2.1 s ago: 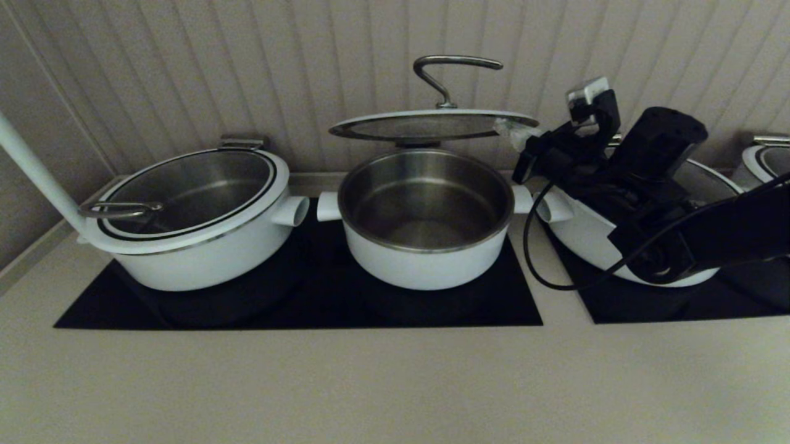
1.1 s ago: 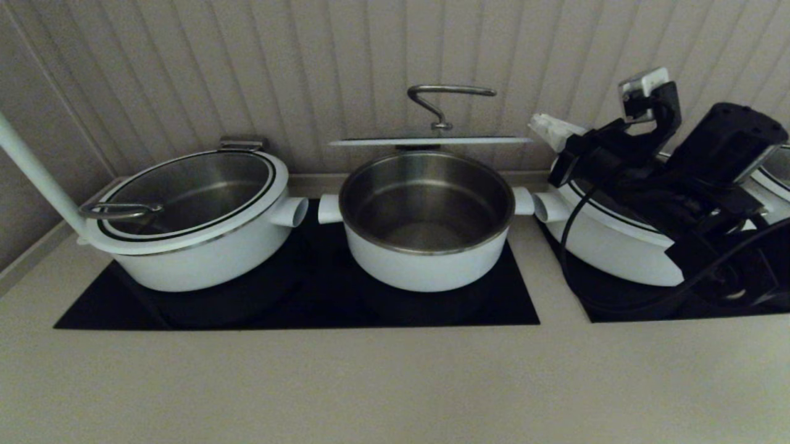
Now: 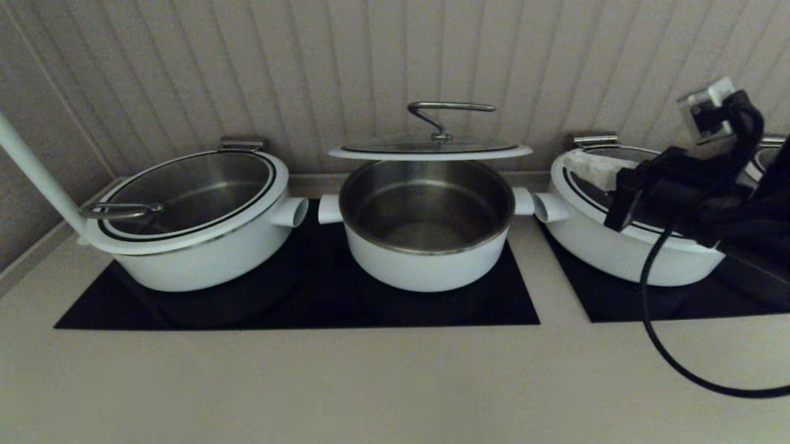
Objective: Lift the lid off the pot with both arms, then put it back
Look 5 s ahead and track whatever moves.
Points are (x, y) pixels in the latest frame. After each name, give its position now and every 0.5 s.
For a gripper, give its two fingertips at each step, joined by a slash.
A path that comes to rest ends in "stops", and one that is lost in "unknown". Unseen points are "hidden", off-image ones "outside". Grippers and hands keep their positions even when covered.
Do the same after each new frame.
glass pot lid with white rim and metal handle: (430, 147) (430, 147) (430, 147) (430, 147) (430, 139) (430, 125) (430, 115) (430, 109) stops
robot's right gripper: (561, 153)/(563, 152) (585, 196)/(586, 195) (558, 191)/(559, 190) (524, 175)/(526, 174) (508, 138)/(510, 136) (507, 116)/(509, 115) (513, 97)/(515, 96) (514, 79)/(516, 77) (510, 85)/(512, 83) stops

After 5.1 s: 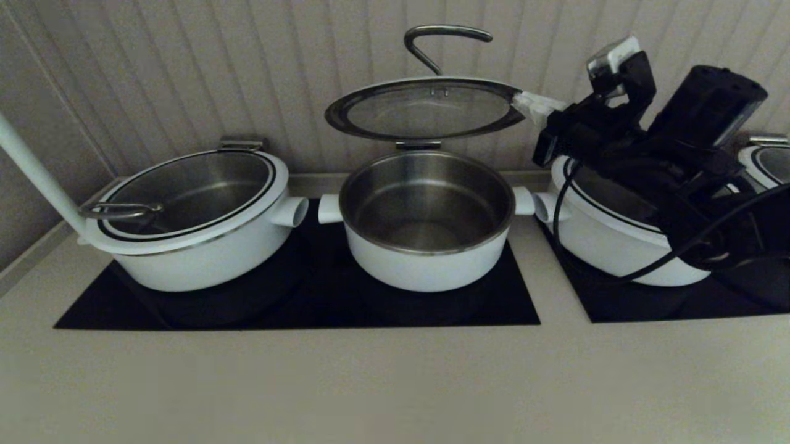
glass pot lid with white rim and metal handle: (430, 106) (430, 108) (430, 109) (430, 110) (430, 110) (430, 110) (430, 110) (430, 110) (430, 111) (430, 113) (430, 123)
robot's right gripper: (515, 91)/(517, 90) (515, 115)/(516, 114) (532, 130)/(534, 128) (603, 100)/(605, 99) (617, 63)/(620, 62) (563, 99)/(565, 97) (554, 76)/(555, 74) (554, 49)/(556, 47) (525, 61)/(526, 58) (517, 82)/(519, 79) (510, 96)/(511, 94)

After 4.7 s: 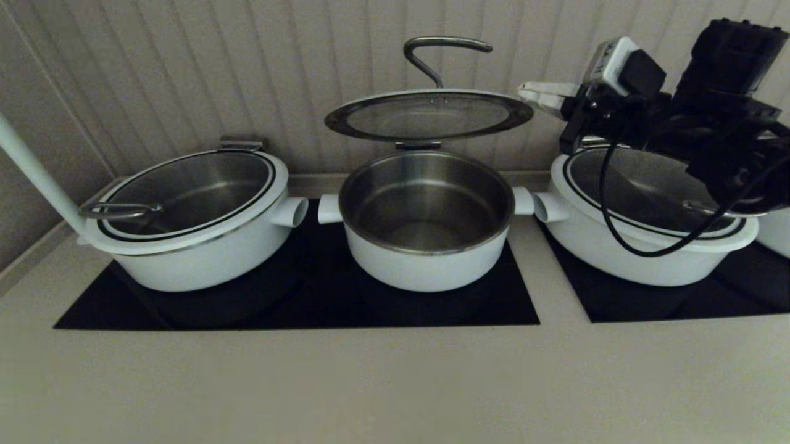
glass pot lid with white rim and metal handle: (430, 113) (430, 126) (430, 132) (430, 132) (430, 132) (430, 130) (430, 130) (430, 134) (429, 147) (428, 162) (427, 175)
robot's right gripper: (515, 86)/(516, 84) (508, 102)/(510, 99) (512, 119)/(513, 116) (517, 141)/(518, 139) (526, 141)/(527, 138) (534, 107)/(535, 104) (527, 113)/(529, 110) (514, 116)/(515, 114) (506, 132)/(507, 129) (502, 141)/(503, 139) (499, 163)/(500, 161)

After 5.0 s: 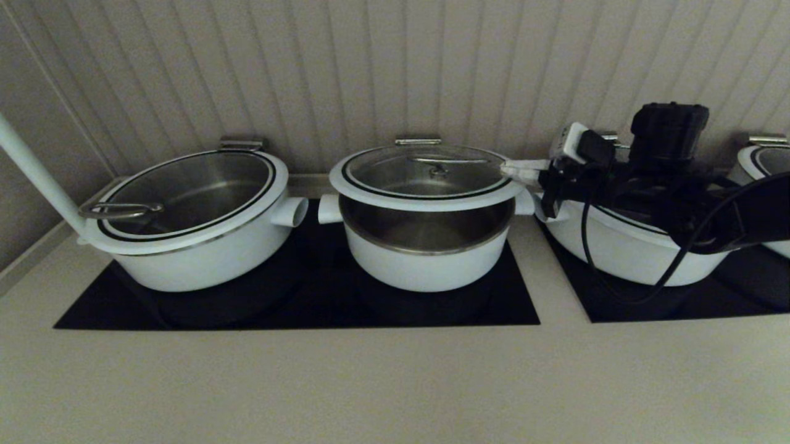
glass pot lid with white rim and metal handle: (427, 175) (427, 181) (427, 188) (427, 194) stops
robot's right gripper: (499, 163)/(500, 161) (502, 179)/(502, 177) (500, 193)/(501, 191) (498, 206)/(498, 204) (499, 219)/(499, 217) (498, 221)/(498, 219) (493, 225)/(494, 223) (494, 226)/(494, 224) (515, 204)/(516, 202) (591, 152)/(593, 151) (722, 249)/(725, 248)

